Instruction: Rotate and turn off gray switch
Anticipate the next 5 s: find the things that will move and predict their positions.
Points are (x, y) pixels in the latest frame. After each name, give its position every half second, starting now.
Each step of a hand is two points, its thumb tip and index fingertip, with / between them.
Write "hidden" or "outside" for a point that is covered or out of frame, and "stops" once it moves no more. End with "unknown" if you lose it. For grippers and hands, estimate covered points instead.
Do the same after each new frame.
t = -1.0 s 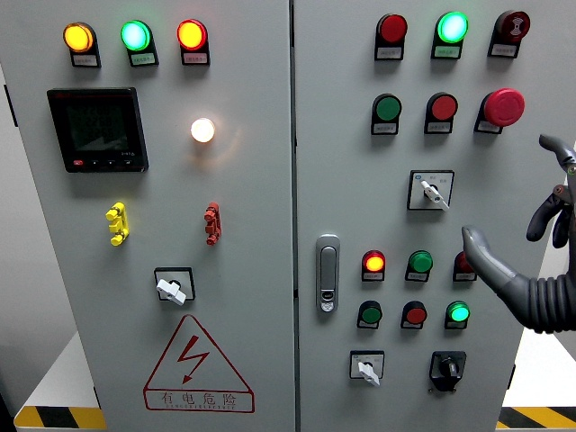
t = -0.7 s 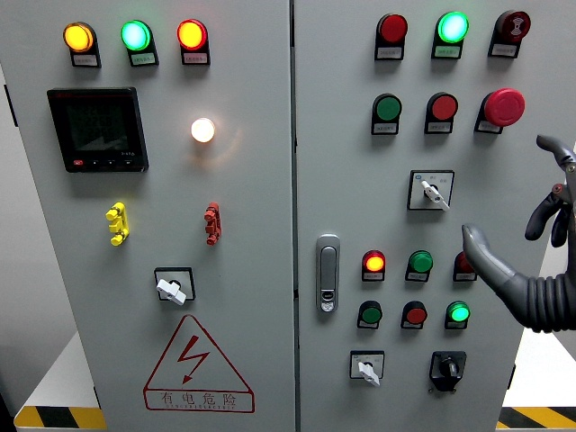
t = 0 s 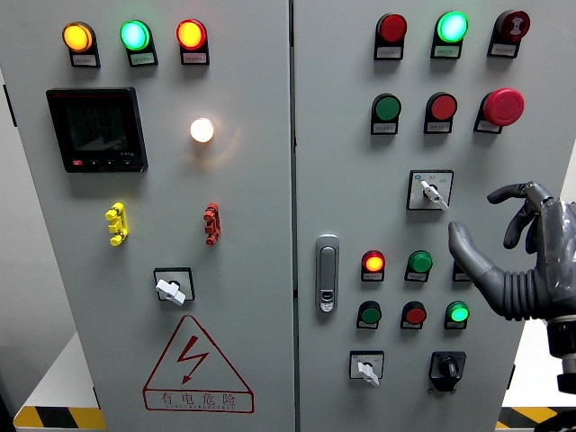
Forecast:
gray robot hand: (454, 225)/(490, 199) (427, 223)/(459, 211) (422, 212)/(455, 200) (423, 206)/(455, 194) (424, 202)/(453, 193) (423, 199)/(451, 199) (422, 195)/(448, 201) (421, 193)/(446, 201) (421, 192)/(445, 201) stops

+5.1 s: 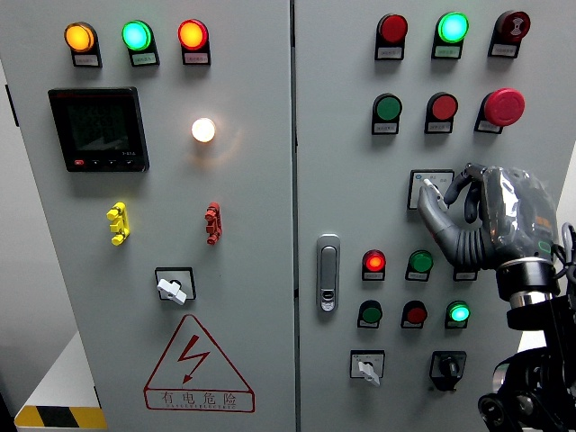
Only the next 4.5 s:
gray robot hand: (424, 189)/(445, 202) (424, 190)/(445, 203) (427, 189)/(444, 205) (435, 185)/(445, 205) (442, 189)/(454, 199) (450, 199)/(467, 190) (458, 209)/(485, 172) (464, 216)/(506, 150) (471, 227)/(525, 144) (476, 230)/(538, 140)

